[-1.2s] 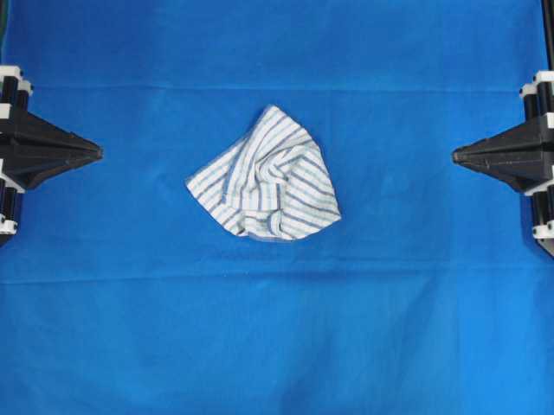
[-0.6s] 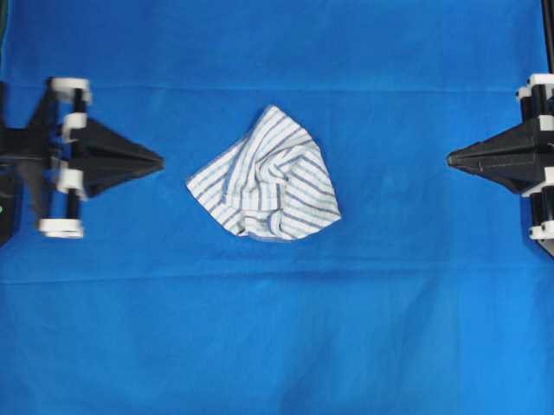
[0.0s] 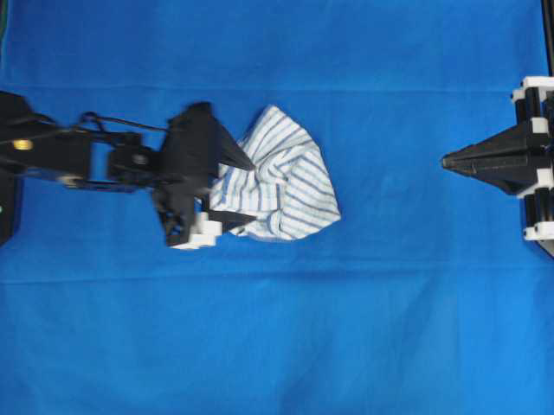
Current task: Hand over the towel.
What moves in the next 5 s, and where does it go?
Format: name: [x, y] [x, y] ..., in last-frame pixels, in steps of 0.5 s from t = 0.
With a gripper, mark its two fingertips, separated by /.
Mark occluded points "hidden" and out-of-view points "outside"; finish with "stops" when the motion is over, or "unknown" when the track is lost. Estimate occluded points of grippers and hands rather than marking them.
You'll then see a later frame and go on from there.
blue-striped white towel: [267, 179] [268, 179] [273, 179] [298, 180] [301, 176] [294, 170] [291, 170] [273, 168] [274, 170] [276, 173] [277, 174]
robot's left gripper: [261, 162]/[261, 225] [277, 186]/[277, 242] [282, 192]/[283, 236] [288, 197]/[288, 205] [271, 178]/[271, 189] [262, 172]/[261, 183] [262, 172]/[261, 183] [262, 173]/[261, 184] [262, 173]/[261, 184] [263, 172]/[262, 184] [227, 130]/[218, 215]
robot's right gripper: [439, 184]/[437, 164] [436, 187]/[434, 167] [434, 187]/[432, 168] [434, 188]/[432, 168] [434, 187]/[432, 167] [422, 187]/[420, 166] [318, 224]/[313, 150] [242, 229]/[239, 154] [241, 205]/[240, 180] [242, 204]/[241, 179] [248, 201]/[247, 175]

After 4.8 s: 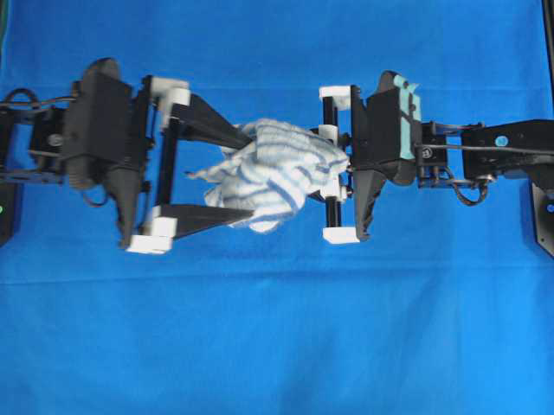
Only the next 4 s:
blue-striped white towel: [272, 174] [285, 175] [273, 197] [268, 204] [263, 210] [244, 218] [222, 212] stops
robot's left gripper: [258, 140]/[252, 217] [172, 117]/[161, 206] [173, 120]/[162, 207] [173, 122]/[162, 208] [172, 123]/[162, 209] [172, 123]/[162, 209] [173, 123]/[163, 209] [176, 125]/[166, 210] [90, 117]/[77, 203]
robot's right gripper: [243, 202]/[242, 177] [257, 201]/[255, 175] [263, 217]/[263, 195] [265, 225]/[265, 206] [268, 227]/[268, 208] [277, 237]/[276, 178] [329, 213]/[325, 139] [351, 210]/[346, 133] [434, 203]/[427, 123]

